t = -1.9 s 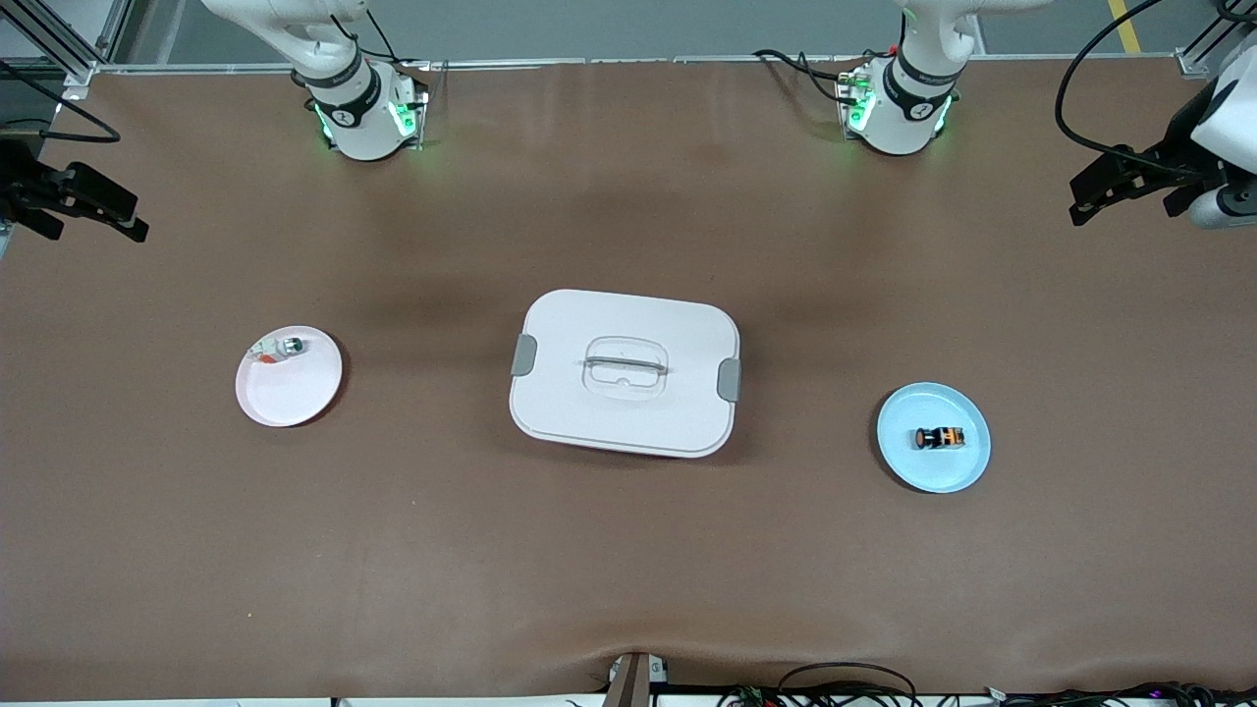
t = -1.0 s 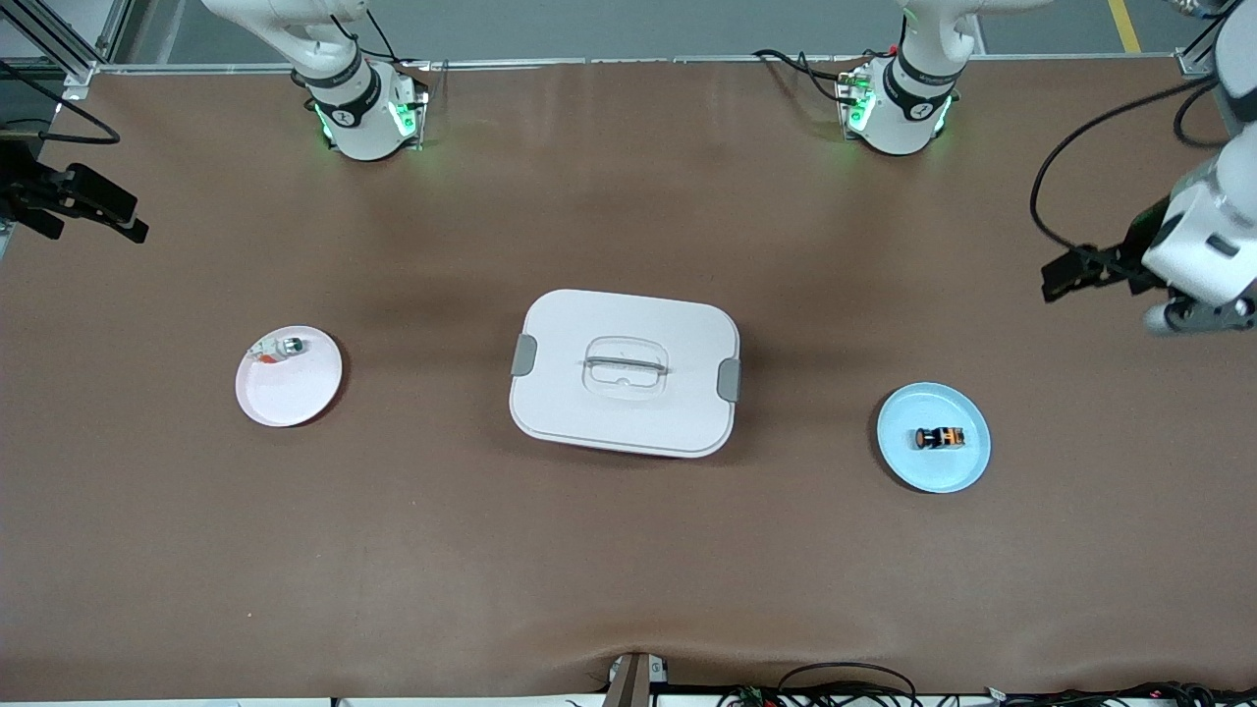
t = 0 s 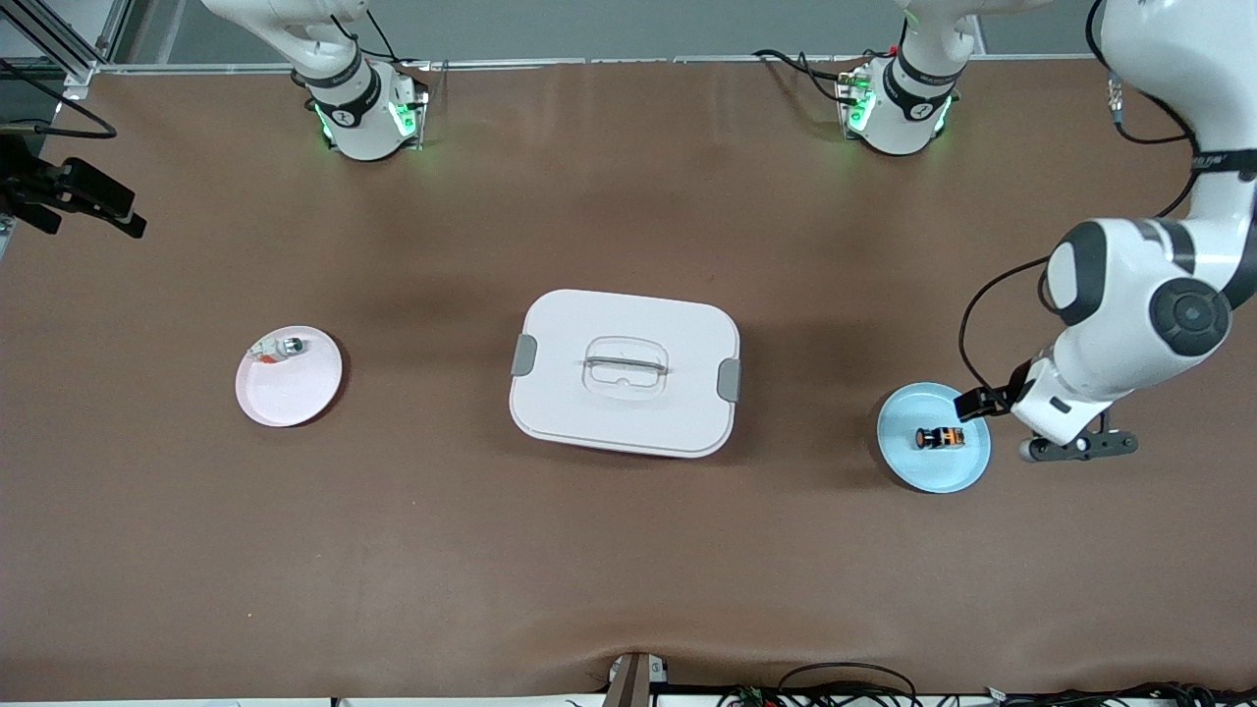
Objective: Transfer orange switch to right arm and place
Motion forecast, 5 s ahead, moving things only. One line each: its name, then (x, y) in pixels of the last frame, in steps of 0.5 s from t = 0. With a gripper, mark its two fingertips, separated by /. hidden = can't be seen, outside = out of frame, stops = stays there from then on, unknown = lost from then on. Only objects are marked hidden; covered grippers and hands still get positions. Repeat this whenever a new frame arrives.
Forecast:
orange and black switch: (941, 438) (941, 438) (941, 438) (941, 438) (941, 438) (947, 430) (949, 405) (910, 366) (815, 338) (717, 307) (614, 278)
robot's left gripper: (965, 417)/(1024, 412) (935, 440)/(989, 435) (924, 443)/(977, 438) (916, 442)/(967, 440) (919, 443)/(958, 441) (934, 445)/(975, 444) (939, 413)/(984, 414) (898, 380)/(945, 384) (804, 351)/(850, 343) (697, 312)/(735, 287) (603, 295)/(631, 257)
robot's right gripper: (60, 227)/(139, 230) (62, 231)/(143, 234) (63, 231)/(145, 235) (64, 231)/(145, 235) (63, 232)/(144, 235) (61, 233)/(142, 236) (54, 233)/(136, 237) (59, 241)/(140, 245) (87, 266)/(163, 271) (106, 281)/(179, 285) (125, 288)/(193, 291)

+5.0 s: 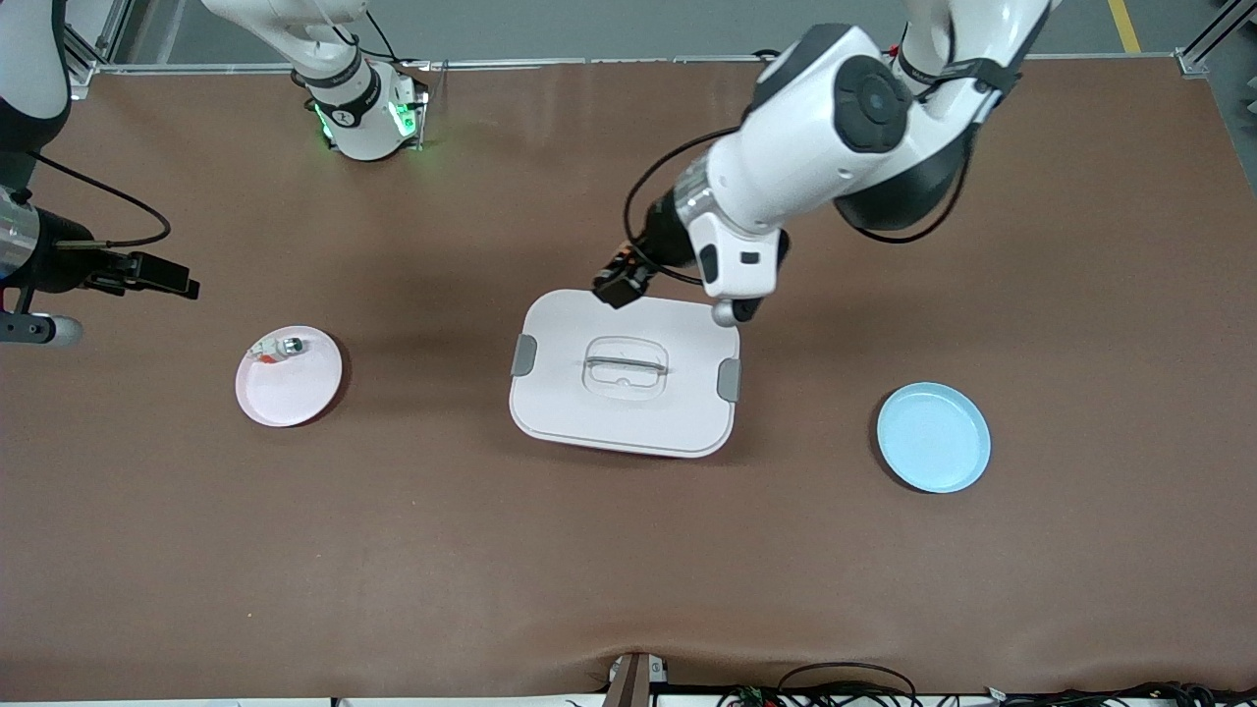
orange and black switch: (611, 277) (549, 271) (516, 261) (513, 254) stops
robot's left gripper: (600, 294)/(627, 256) (519, 309)/(530, 262) (504, 300)/(510, 252) (500, 294)/(506, 246) stops
robot's right gripper: (125, 288)/(193, 291) (208, 287)/(260, 282) (296, 275)/(333, 262) (378, 274)/(417, 253) (437, 259)/(480, 233) (466, 255)/(510, 232) (476, 259)/(520, 238) (485, 261)/(530, 239) (499, 260)/(530, 245) stops

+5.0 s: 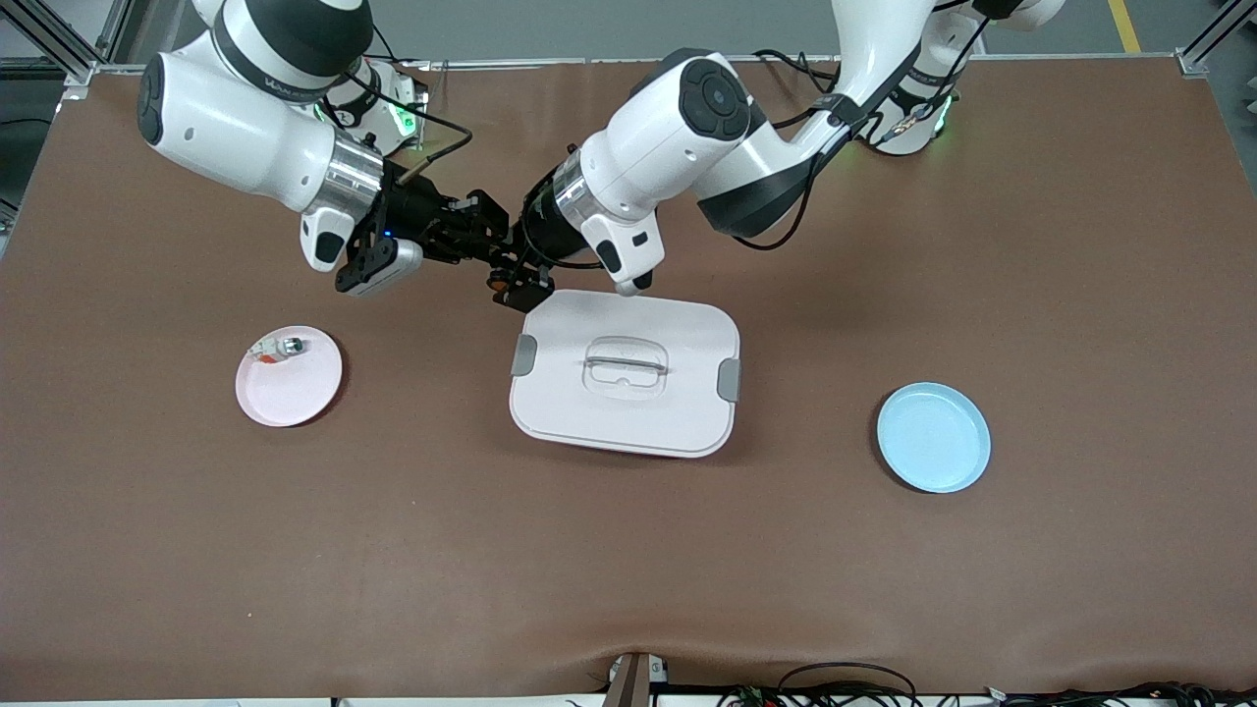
orange and black switch: (507, 249) (473, 283) (417, 298) (361, 313) (305, 328) (297, 348) (290, 368) (290, 377) (292, 384) stops
robot's left gripper: (499, 299)/(509, 241) (535, 322)/(547, 260) (648, 366)/(679, 310) (831, 385)/(884, 342) (956, 371)/(1022, 333) (1071, 315)/(1156, 296) (1099, 264)/(1187, 254) (1101, 232)/(1191, 227) (1098, 225)/(1188, 220) stops
robot's right gripper: (506, 259)/(526, 249) (468, 276)/(489, 258) (397, 302)/(417, 280) (318, 324)/(334, 300) (283, 342)/(295, 317) (263, 365)/(272, 342) (268, 383)/(276, 361) (269, 395)/(277, 374) (276, 394)/(283, 374) (277, 398)/(285, 378) (270, 409)/(284, 375)

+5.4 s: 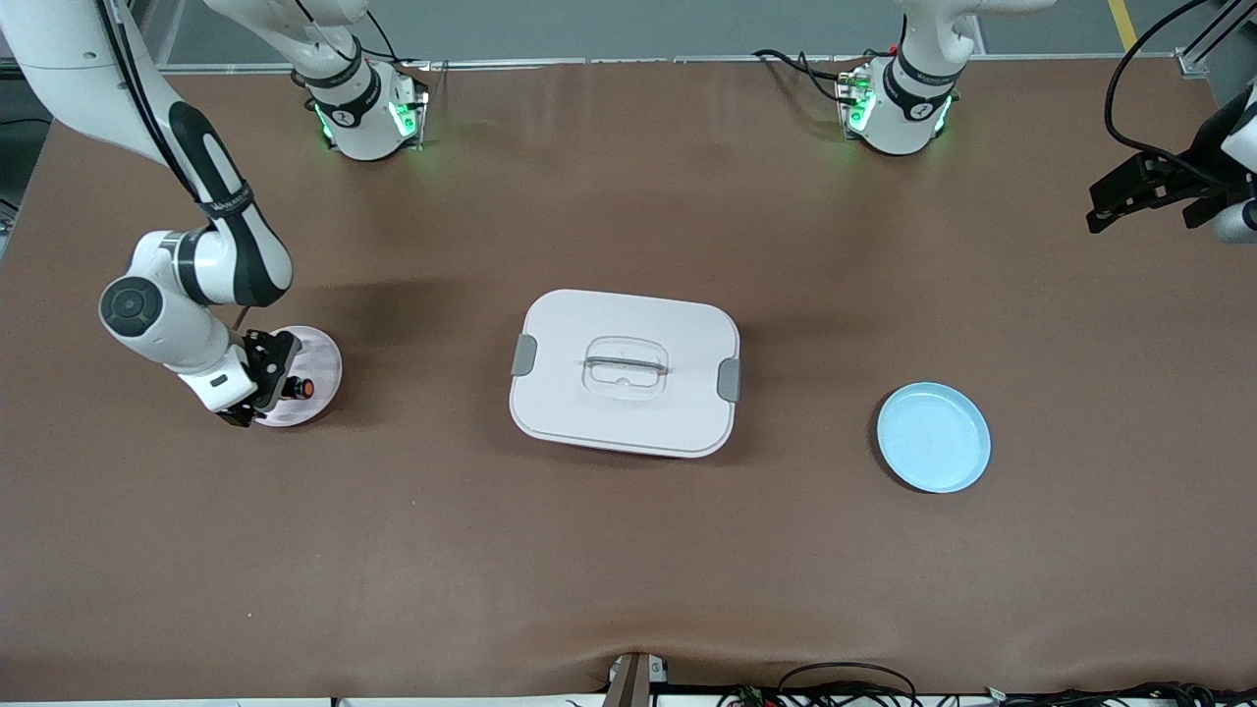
robot's right gripper: (257, 415)/(276, 367) (225, 393)/(256, 346) (201, 351)/(248, 313) (194, 305)/(252, 282) (162, 275)/(228, 263) (141, 277)/(211, 268) (93, 265)/(170, 264) (69, 265)/(149, 266) (72, 260)/(149, 270) (55, 259)/(137, 256) (45, 248)/(130, 245)

